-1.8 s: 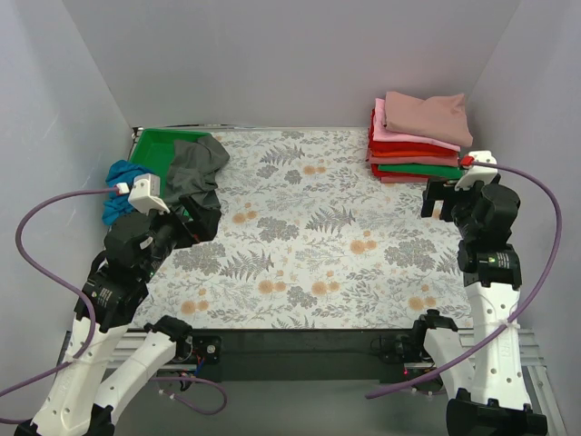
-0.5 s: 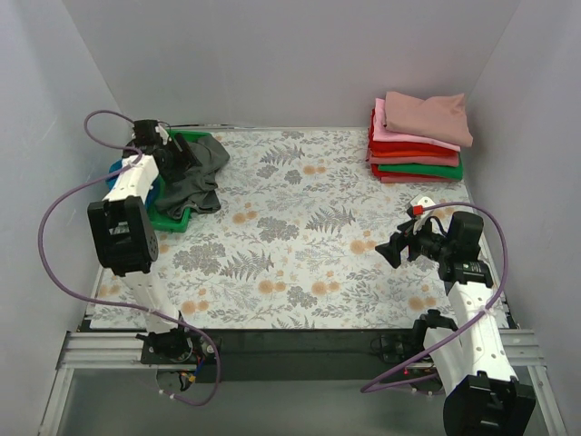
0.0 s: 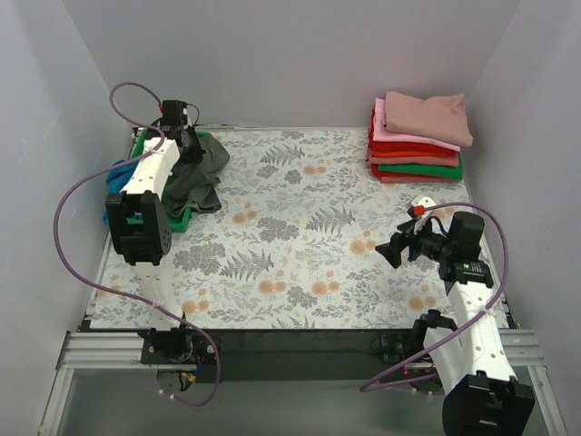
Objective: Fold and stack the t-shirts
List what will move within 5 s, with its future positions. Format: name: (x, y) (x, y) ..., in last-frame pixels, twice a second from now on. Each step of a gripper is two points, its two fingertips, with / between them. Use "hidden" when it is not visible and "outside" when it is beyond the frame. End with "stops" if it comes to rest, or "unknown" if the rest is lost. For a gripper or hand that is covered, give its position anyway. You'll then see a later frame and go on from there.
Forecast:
dark gray t-shirt: (192, 176) (225, 164) (298, 207) (308, 264) (307, 273) (307, 274) (307, 274) (310, 268) (335, 273) stops
robot's left gripper: (199, 160)/(200, 159) (209, 85)/(211, 84) (264, 90)/(265, 90) (283, 181)/(284, 181) (236, 255)/(258, 246) (249, 291)/(265, 280) (268, 297)/(278, 292) (270, 290)/(272, 290) (255, 302)/(257, 301) (248, 292)/(270, 285) (279, 237)/(299, 249)
robot's right gripper: (376, 245)/(397, 227) (378, 244)/(399, 226) (381, 243)/(403, 224) (385, 241)/(408, 223) (370, 252)/(383, 231) (336, 260)/(341, 240) (338, 253)/(338, 253) (368, 228)/(368, 228) (428, 235)/(428, 235) (428, 242)/(428, 242) (420, 243)/(420, 243)

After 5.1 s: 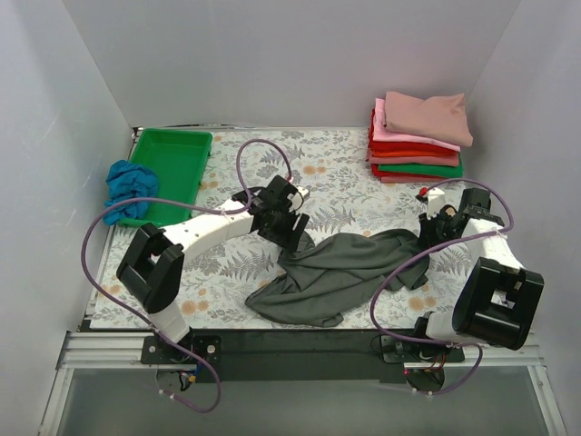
dark gray t-shirt: (338, 276) (346, 266) (346, 193) (352, 191) (322, 247) (320, 250) (320, 249) (320, 249) (335, 259) (343, 262) (344, 263)
robot's left gripper: (278, 241)/(295, 249) (285, 235)/(287, 235) (247, 155)/(249, 155) (190, 114)/(192, 114) (236, 155)/(259, 144) (218, 190)/(243, 178) (230, 271)/(250, 257) (224, 238)/(247, 227) (222, 224)/(245, 213) (242, 193)/(256, 189) (251, 213)/(256, 212)
robot's right gripper: (418, 243)/(418, 243) (420, 230)/(420, 230) (463, 137)/(463, 137) (489, 110)/(489, 110) (391, 180)/(407, 171) (394, 219)/(414, 205) (406, 243)/(424, 235) (420, 245)/(422, 244) (452, 282)/(452, 282) (454, 294)/(462, 289) (434, 258)/(444, 252)

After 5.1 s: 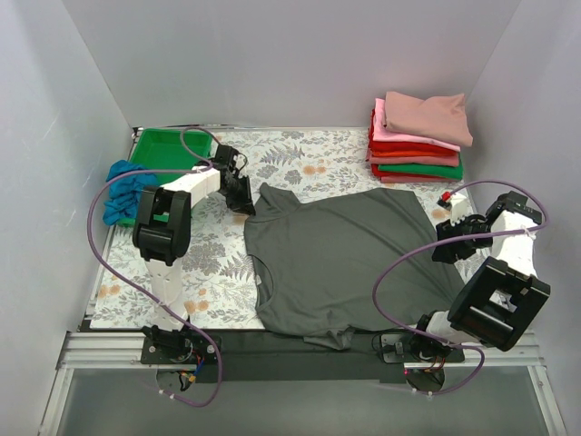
dark gray t-shirt: (344, 263) (342, 265) (340, 268) (339, 268) (336, 271) (334, 272) (333, 276) (331, 281) (332, 281) (332, 279) (331, 265)
robot's left gripper: (253, 214)/(256, 214) (234, 219)/(241, 217) (239, 207)/(249, 203) (248, 206)/(250, 206) (234, 225)/(235, 225) (226, 235)/(228, 234) (224, 233)/(226, 232) (226, 235)/(227, 235) (226, 235)/(228, 235) (226, 235)/(228, 234) (218, 201)/(220, 201)
robot's right gripper: (433, 258)/(442, 252) (425, 257)/(434, 252) (407, 249)/(415, 243) (406, 236)/(414, 231) (397, 201)/(405, 197) (389, 206)/(398, 202) (405, 231)/(405, 231) (404, 211)/(411, 207) (388, 214)/(393, 213) (395, 198)/(395, 198) (402, 168)/(402, 168)

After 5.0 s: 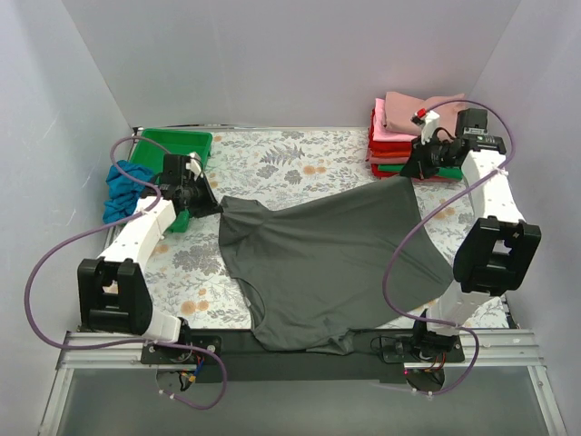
dark gray t-shirt: (331, 267) (307, 166) (304, 150) (297, 235) (301, 251) (303, 251) (303, 255) (304, 261) (306, 265) stops
robot's left gripper: (220, 210)/(222, 209) (188, 106)/(190, 105) (101, 69)/(103, 69) (184, 115)/(185, 115) (224, 175)/(225, 174) (226, 163)/(227, 162) (227, 173)/(229, 173) (229, 190)/(231, 190) (230, 203)/(231, 202) (232, 217)/(233, 217) (236, 223)/(237, 222)
robot's right gripper: (401, 172)/(401, 172) (449, 84)/(449, 84) (535, 60)/(535, 60) (440, 119)/(440, 119) (389, 175)/(389, 175) (388, 162)/(388, 162) (388, 174)/(388, 174) (394, 182)/(394, 182) (392, 186)/(392, 186) stops

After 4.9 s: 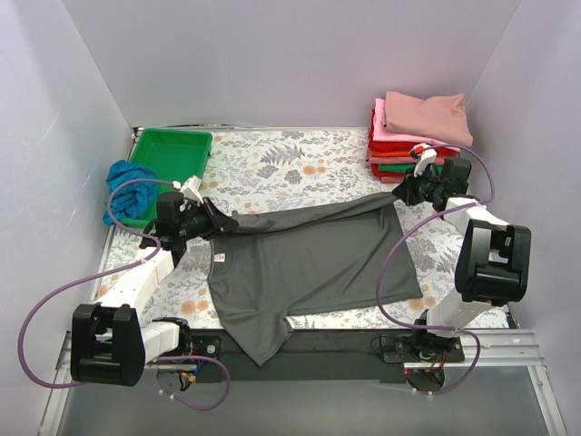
robot's left gripper: (237, 223)/(238, 222) (240, 244)/(248, 240) (236, 236)/(248, 231) (240, 242)/(256, 238) (253, 244)/(257, 244) (265, 262)/(274, 263) (256, 244)/(269, 246) (226, 243)/(248, 242) (227, 244)/(249, 243) (227, 244)/(249, 242) (245, 277)/(265, 269)
robot's right gripper: (394, 190)/(394, 190) (403, 202)/(414, 198) (397, 215)/(406, 210) (396, 223)/(403, 219) (396, 225)/(403, 222) (396, 227)/(403, 224) (397, 225)/(404, 222) (397, 211)/(405, 209) (397, 210)/(397, 210) (401, 219)/(405, 219) (408, 254)/(420, 248)

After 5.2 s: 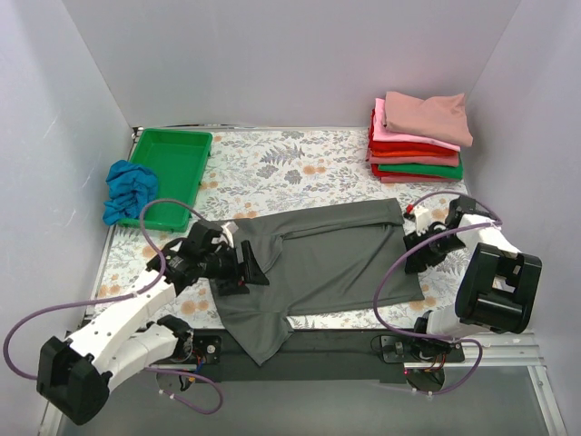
dark gray t-shirt: (308, 270) (308, 270) (308, 270) (308, 269) (308, 268) (308, 268) (307, 265) (307, 258) (307, 252) stops
robot's left gripper: (249, 291)/(269, 282) (251, 356)/(272, 365) (250, 350)/(263, 359) (256, 354)/(258, 356) (258, 353)/(261, 354) (259, 352)/(261, 353) (262, 336)/(265, 337) (261, 301)/(263, 301) (249, 267)/(251, 267) (246, 252)/(248, 252) (244, 242)/(246, 241)
robot's right gripper: (406, 271)/(417, 264) (402, 277)/(412, 271) (403, 277)/(413, 271) (407, 282)/(417, 276) (414, 290)/(424, 284) (413, 298)/(415, 297) (417, 286)/(417, 286) (415, 271)/(415, 271) (412, 261)/(412, 261) (408, 250)/(408, 250) (405, 244)/(405, 244)

